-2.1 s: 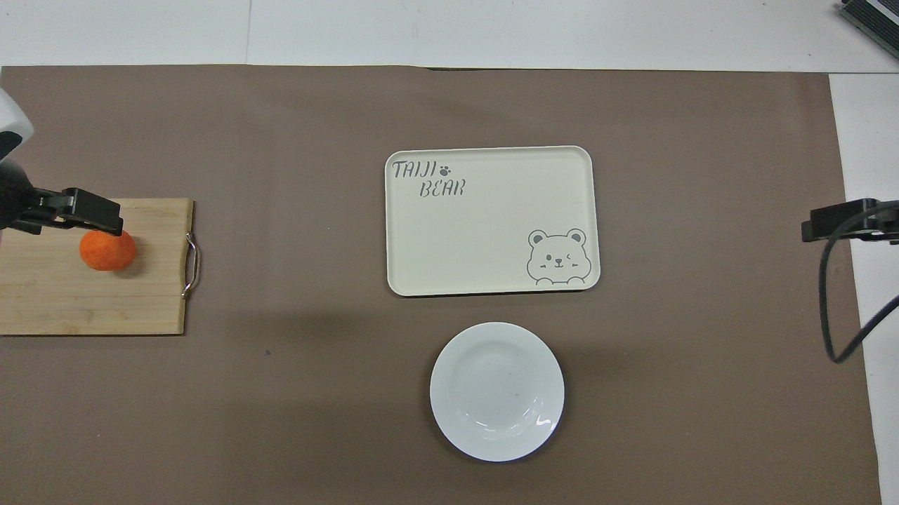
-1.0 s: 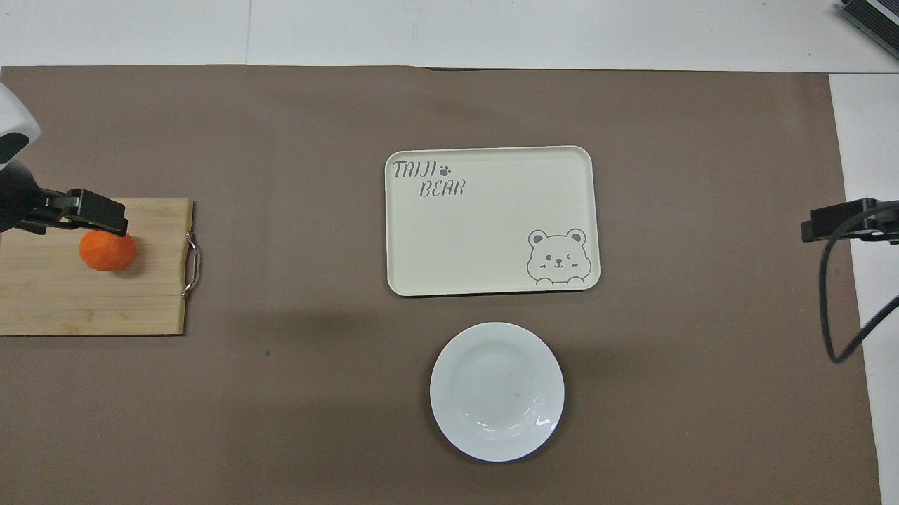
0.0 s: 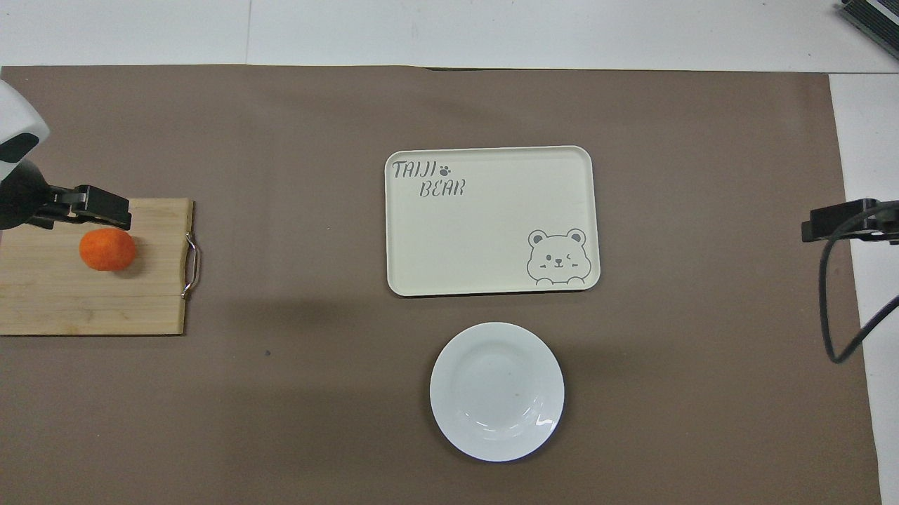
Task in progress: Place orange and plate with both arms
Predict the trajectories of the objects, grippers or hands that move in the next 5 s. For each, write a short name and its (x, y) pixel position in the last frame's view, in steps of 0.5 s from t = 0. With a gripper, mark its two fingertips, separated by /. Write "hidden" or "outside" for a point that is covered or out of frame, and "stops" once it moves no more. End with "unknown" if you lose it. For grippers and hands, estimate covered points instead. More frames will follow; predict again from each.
orange: (107, 250) (107, 250) (107, 250) (107, 249) (108, 243) (111, 231) (103, 223) (88, 210) (93, 202) (146, 193) (299, 230)
robot's left gripper: (120, 218)/(50, 219) (125, 220)/(65, 222) (122, 227)/(67, 229) (129, 241)/(77, 242) (135, 244)/(85, 244) (134, 248)/(97, 246) (126, 242)/(90, 241) (112, 231)/(73, 229) (137, 219)/(95, 213) (218, 225)/(177, 214) (360, 285)/(320, 271)
robot's right gripper: (891, 235)/(809, 232) (891, 235)/(809, 232) (891, 235)/(809, 232) (891, 235)/(809, 232) (891, 235)/(809, 232) (891, 235)/(809, 232) (891, 235)/(809, 232) (898, 235)/(817, 231) outside/(832, 231) outside/(836, 231) outside/(842, 231)

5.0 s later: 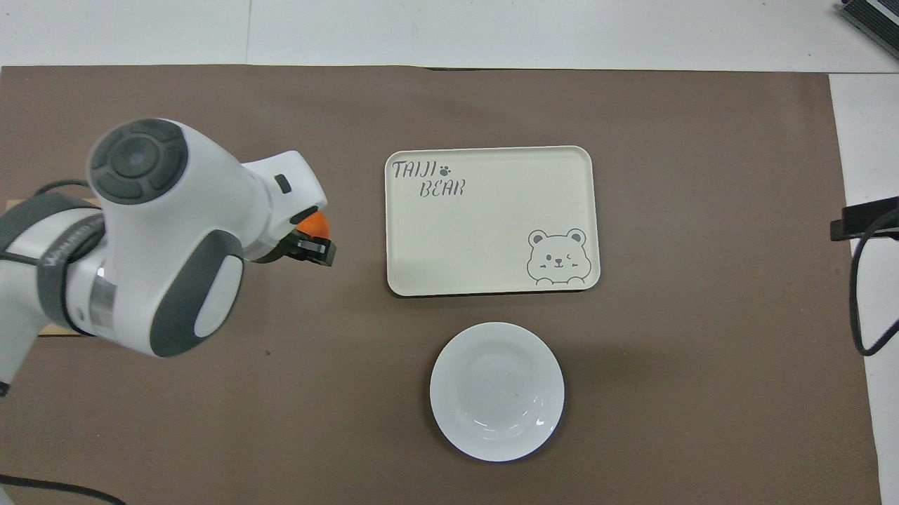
orange: (299, 230) hidden (501, 358) (489, 365) (480, 364) (483, 361) (495, 359) (500, 361) stops
robot's left gripper: (354, 280)/(313, 268) (432, 326)/(396, 307) (504, 366)/(470, 351) (512, 362)/(463, 346) (453, 312)/(398, 305) (354, 227)/(295, 233) (274, 202)/(214, 205) (170, 188)/(105, 193) (120, 207)/(50, 213) (142, 216)/(71, 218) (141, 216)/(69, 218)
robot's right gripper: outside/(843, 231) outside/(829, 231) outside/(829, 231) outside/(829, 231) outside/(834, 243) (892, 262)/(812, 258) (755, 282)/(701, 274) (650, 316)/(616, 315) (595, 359)/(571, 362) (573, 384)/(554, 387) (555, 389)/(535, 389)

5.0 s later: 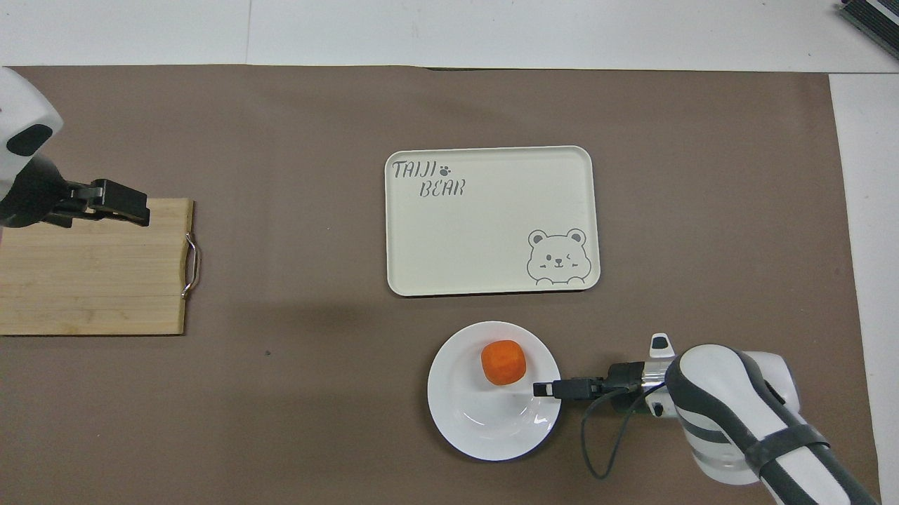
orange: (503, 362) (502, 357) (498, 337) (496, 281) (496, 192) (486, 186) (465, 225) (484, 244) (505, 252) (494, 254) (480, 242)
white plate: (494, 391) (494, 386) (491, 367) (486, 313) (484, 224) (489, 206) (493, 225) stops
robot's left gripper: (139, 216)/(68, 218) (120, 231)/(46, 235) (106, 242)/(30, 246) (87, 244)/(9, 249) stops
robot's right gripper: (554, 389)/(535, 389) (538, 389)/(536, 389) (538, 370)/(537, 370) (535, 320)/(534, 320) (534, 235)/(533, 234) (533, 220)/(532, 219) (539, 232)/(537, 231) (559, 233)/(537, 223) (639, 208)/(595, 208) (707, 216)/(653, 214) (748, 258)/(688, 256)

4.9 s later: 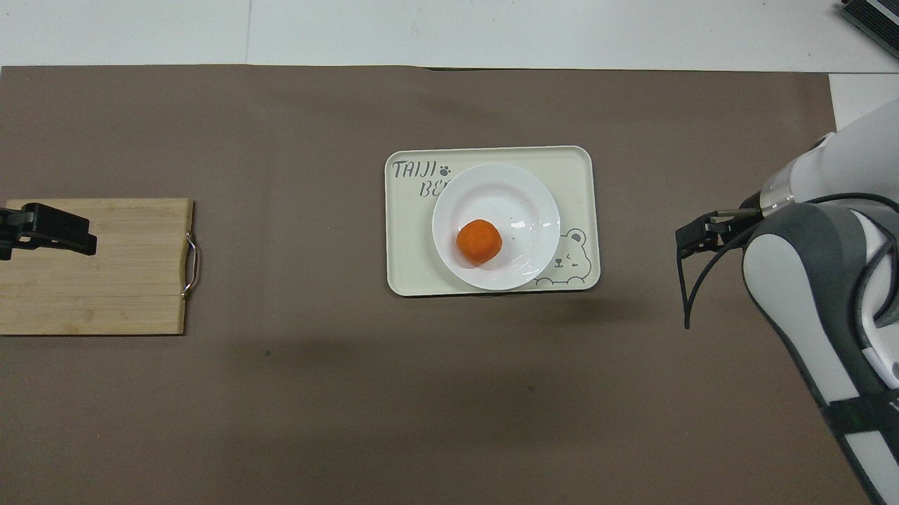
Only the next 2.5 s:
robot's right gripper: (743, 253)/(683, 252) (793, 270)/(735, 267) (871, 241)/(801, 238) outside/(839, 243) outside/(835, 260) outside/(823, 279)

